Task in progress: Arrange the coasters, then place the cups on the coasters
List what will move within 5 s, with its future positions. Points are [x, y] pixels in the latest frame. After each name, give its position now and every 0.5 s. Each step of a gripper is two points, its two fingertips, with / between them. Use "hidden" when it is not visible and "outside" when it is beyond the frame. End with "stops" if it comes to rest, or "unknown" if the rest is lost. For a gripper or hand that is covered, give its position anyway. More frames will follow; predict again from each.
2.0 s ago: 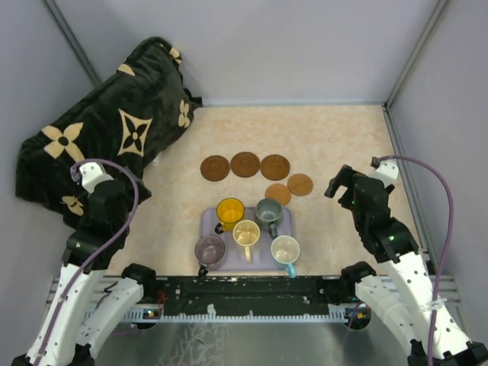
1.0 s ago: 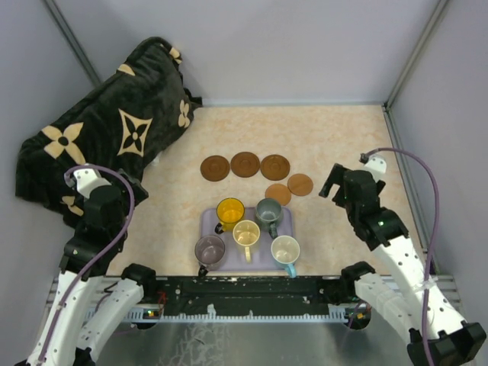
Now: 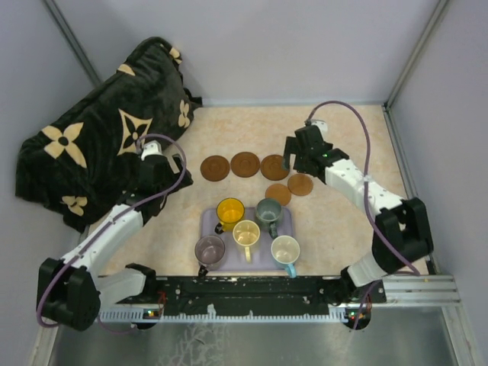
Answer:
dark brown wooden coaster: [274, 167] [280, 165] [285, 162] [302, 161] [325, 171] [332, 177] [333, 179] [333, 179] [333, 179] [334, 178] [337, 173]
robot's left gripper: [165, 182]/[188, 174] [175, 174]/[198, 166] [176, 174]/[199, 166] [176, 174]/[198, 166] [176, 174]/[198, 167] [175, 174]/[198, 166] [174, 173]/[197, 165] [173, 175]/[196, 167] stops
robot's right gripper: [287, 164]/[313, 168] [277, 163]/[301, 162] [280, 163]/[303, 161] [316, 160]/[339, 168] [334, 172]/[356, 183] [338, 181]/[362, 191] [333, 169]/[355, 176] [338, 185]/[340, 185] [334, 180]/[336, 180] [335, 174]/[337, 175] [339, 170]/[341, 170]

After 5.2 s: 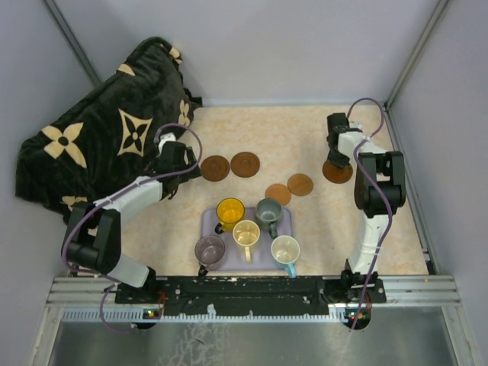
dark brown wooden coaster: [245, 164] [245, 164] [245, 164] [245, 164] [245, 164] [246, 165] [266, 165] [288, 164] [295, 163] [297, 164] hidden
dark brown wooden coaster: [215, 168] [215, 168] [215, 168] [215, 168] [215, 168] [212, 168] [211, 168] [210, 168] [203, 168] stops
robot's left gripper: [172, 177]/[195, 169] [174, 171]/[196, 164] [177, 174]/[200, 167] [183, 174]/[205, 167] [189, 169]/[211, 164] [195, 171]/[208, 168] [198, 170]/[205, 169] [196, 170]/[203, 168] [189, 170]/[196, 168] [182, 171]/[198, 167] [180, 157]/[203, 153]
robot's right gripper: [339, 167]/[341, 168] [318, 146]/[324, 148] [271, 152]/[277, 152] [242, 156]/[248, 155] [241, 166]/[247, 165] [243, 167]/[248, 166] [270, 166]/[275, 166] [288, 162]/[293, 163] [295, 161]/[300, 161] [297, 164]/[302, 165] [289, 146]/[312, 149]

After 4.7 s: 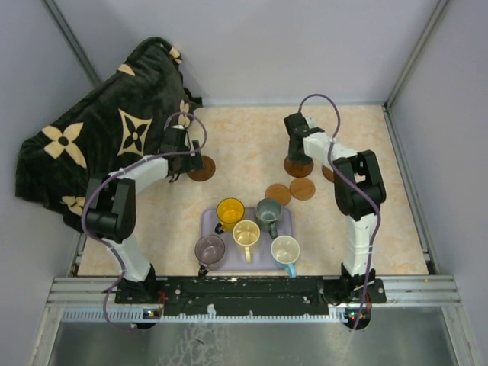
light brown wooden coaster: [302, 188] [302, 188] [302, 188] [302, 188] [302, 189] [299, 188] [284, 182] [266, 169] [258, 164] stops
light brown wooden coaster: [278, 194] [278, 194] [278, 194] [278, 194] [278, 194] [274, 194] [265, 193] [261, 194] stops
robot's left gripper: [178, 170]/[200, 165] [185, 164]/[208, 161] [179, 171]/[203, 168] [177, 174]/[201, 171] [175, 174]/[199, 171] stops
robot's right gripper: [296, 162]/[304, 163] [284, 159]/[309, 160] [281, 190]/[303, 189] [279, 193]/[296, 192] [278, 188]/[294, 188] [279, 189]/[293, 189] [260, 178]/[274, 178] [242, 166]/[255, 165] [242, 165]/[254, 162] [267, 158]/[271, 157] [274, 201]/[276, 201]

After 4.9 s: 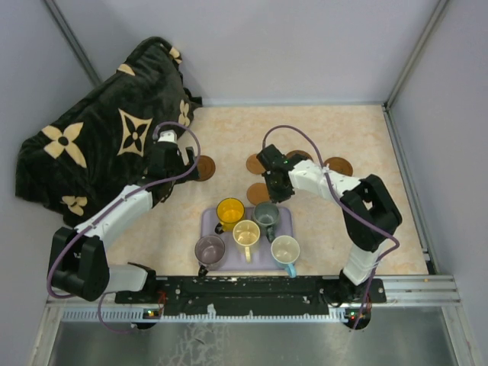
light brown wooden coaster: [259, 194] [246, 183] [235, 173] [231, 170] [227, 167] [227, 167] [227, 167] [228, 167] [229, 166] [237, 161] [239, 159]
robot's left gripper: [172, 174]/[196, 169] [172, 175]/[196, 170] [172, 177]/[196, 172] [171, 179]/[196, 174] [175, 175]/[199, 171] [183, 167]/[206, 164] [183, 172]/[206, 169] stops
robot's right gripper: [276, 202]/[278, 201] [264, 201]/[267, 200] [246, 182]/[249, 181] [240, 174]/[243, 173] [252, 164]/[256, 163] [243, 151]/[247, 151] [228, 161]/[235, 159] [231, 165]/[240, 162] [234, 162]/[240, 160] [247, 157]/[252, 155] [249, 156]/[253, 155]

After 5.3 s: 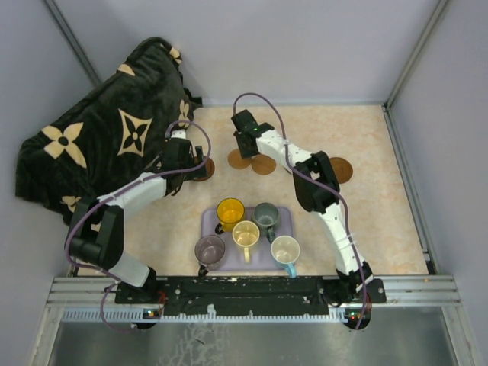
robot's left gripper: [180, 173]/[203, 169] [179, 173]/[202, 169] [178, 173]/[201, 168] [177, 174]/[201, 169] [175, 170]/[199, 165] [172, 174]/[196, 168] [174, 193]/[198, 187] stops
robot's right gripper: [245, 158]/[250, 156] [242, 160]/[247, 158] [239, 164]/[244, 163] [238, 166]/[245, 163] [234, 142]/[242, 140] [275, 168]/[283, 167] [276, 175]/[283, 174] [272, 182]/[279, 181] [296, 186]/[303, 186] [336, 186]/[342, 188] [346, 193]/[352, 196]

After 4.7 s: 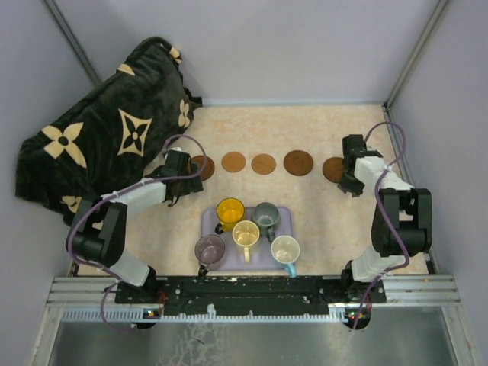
robot's left gripper: [175, 193]/[198, 187] [175, 193]/[198, 187] [174, 193]/[197, 187] [174, 193]/[197, 187] [173, 194]/[196, 188] [172, 190]/[195, 183] [174, 185]/[196, 178] [163, 183]/[186, 174] [150, 184]/[175, 173] [144, 186]/[168, 175] [140, 190]/[165, 178]
robot's right gripper: [346, 193]/[353, 195] [344, 196]/[350, 199] [346, 187]/[352, 189] [345, 179]/[351, 182] [345, 179]/[351, 182] [344, 197]/[350, 200] [345, 193]/[350, 195] [341, 180]/[356, 187] [335, 170]/[361, 181] [344, 161]/[371, 174] [346, 165]/[374, 179]

